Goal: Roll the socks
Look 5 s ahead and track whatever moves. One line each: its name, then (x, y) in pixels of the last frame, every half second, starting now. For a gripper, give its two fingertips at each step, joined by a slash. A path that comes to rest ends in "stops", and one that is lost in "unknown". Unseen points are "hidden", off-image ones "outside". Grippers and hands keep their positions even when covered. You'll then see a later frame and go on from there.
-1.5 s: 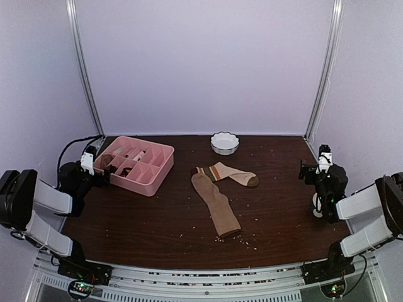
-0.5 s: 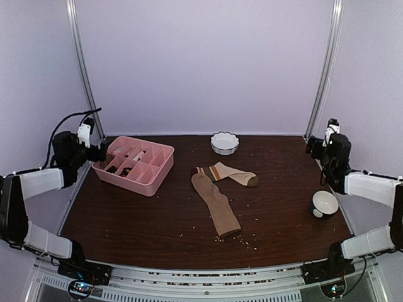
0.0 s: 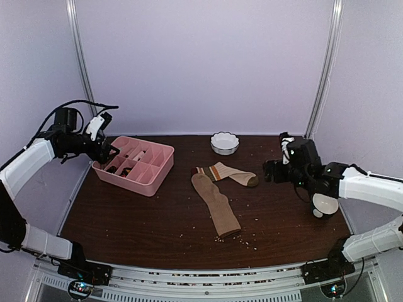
plain brown sock: (217, 206) (214, 205) (211, 205) (210, 204) stops
left gripper: (120, 150)/(108, 161) (139, 165)/(127, 172) (158, 180)/(146, 183) (161, 190)/(148, 190) (149, 184)/(134, 186) (150, 199)/(134, 198) (166, 216)/(151, 216) (178, 233)/(164, 233) (180, 243)/(166, 243) (187, 242)/(174, 241) (190, 242)/(177, 241)
right gripper: (266, 181)/(264, 165) (242, 207)/(247, 202) (219, 234)/(231, 240) (218, 244)/(238, 256) (213, 245)/(236, 258) (207, 241)/(229, 258) (212, 240)/(235, 252) (212, 244)/(237, 256) (209, 239)/(231, 255) (203, 236)/(220, 244) (203, 240)/(220, 245)

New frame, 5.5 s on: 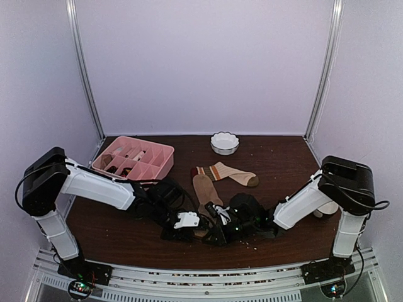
left gripper: (192, 240)/(179, 240) (194, 237)/(189, 237) (192, 237)/(189, 238) (195, 238)/(192, 240) stops
right gripper: (202, 240)/(218, 245) (203, 241)/(219, 248) (209, 242)/(226, 259) (222, 239)/(235, 257) (211, 241)/(224, 261) (205, 240)/(219, 263) (206, 240)/(221, 263) (207, 243)/(225, 262) (206, 241)/(226, 258) (203, 243)/(227, 257) (201, 244)/(226, 258)

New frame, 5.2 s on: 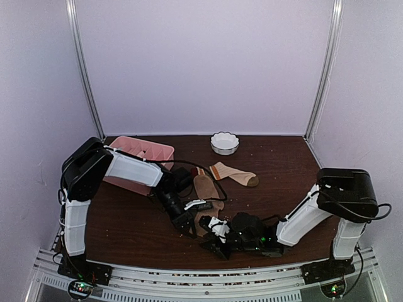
left gripper: (196, 237)/(194, 238) (196, 237)/(194, 238) (186, 229)/(177, 228) (182, 241)/(169, 238) (186, 240)/(174, 239) (193, 235)/(182, 235) (193, 235)/(188, 236) (193, 238)/(190, 239) stops
right gripper: (200, 244)/(225, 259) (200, 240)/(222, 257) (198, 239)/(219, 252) (197, 235)/(211, 244) (198, 234)/(207, 241) (198, 235)/(210, 240) (209, 239)/(226, 250) (232, 235)/(241, 250) (219, 254)/(230, 270) (210, 257)/(221, 271) (207, 252)/(216, 262)

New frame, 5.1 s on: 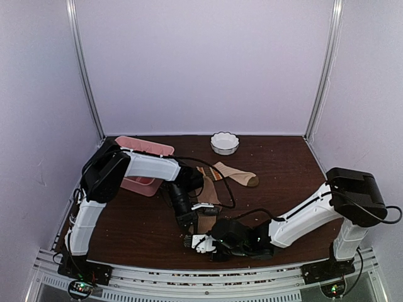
left gripper: (195, 237)/(193, 238) (191, 237)/(188, 238) (185, 243)/(177, 241) (188, 244)/(176, 240) (191, 240)/(181, 239) (195, 238)/(190, 238) (194, 241)/(191, 243) (193, 244)/(190, 245) (193, 244)/(191, 245) (193, 244)/(191, 245) (189, 241)/(185, 242)
right gripper: (207, 252)/(215, 260) (201, 242)/(220, 255) (199, 240)/(222, 250) (199, 239)/(221, 247) (199, 238)/(220, 246) (207, 239)/(226, 248) (234, 226)/(247, 241) (236, 239)/(251, 254) (218, 255)/(232, 265) (210, 254)/(219, 264) (205, 251)/(220, 260)

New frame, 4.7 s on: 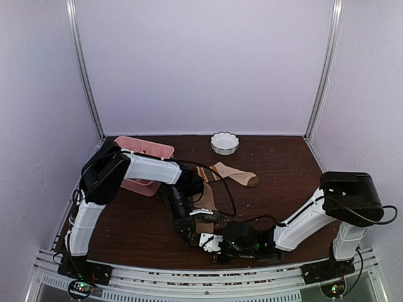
left gripper: (193, 244)/(191, 245) (185, 239)/(180, 239) (180, 237)/(170, 235) (182, 238)/(170, 236) (188, 240)/(175, 237) (193, 240)/(182, 238) (197, 237)/(191, 237) (193, 239)/(190, 241) stops
right gripper: (210, 253)/(219, 263) (201, 249)/(222, 258) (196, 248)/(221, 255) (197, 245)/(219, 251) (198, 240)/(217, 246) (201, 236)/(217, 242) (206, 236)/(224, 243) (222, 233)/(238, 244) (230, 239)/(248, 254) (207, 252)/(218, 263) (207, 251)/(216, 260)

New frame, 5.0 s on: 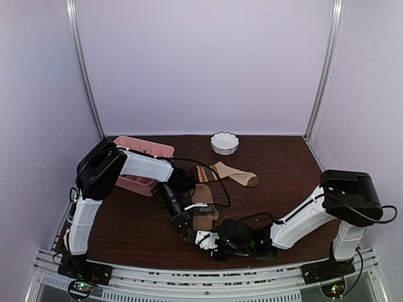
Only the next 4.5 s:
left gripper: (193, 239)/(190, 241) (187, 238)/(184, 239) (191, 242)/(187, 243) (193, 242)/(189, 243) (193, 241)/(189, 242) (192, 240)/(187, 241) (191, 240)/(185, 240) (191, 240)/(186, 240) (190, 242)/(184, 240) (188, 238)/(183, 238)
right gripper: (207, 250)/(216, 260) (198, 240)/(224, 256) (197, 240)/(221, 251) (197, 240)/(219, 248) stops

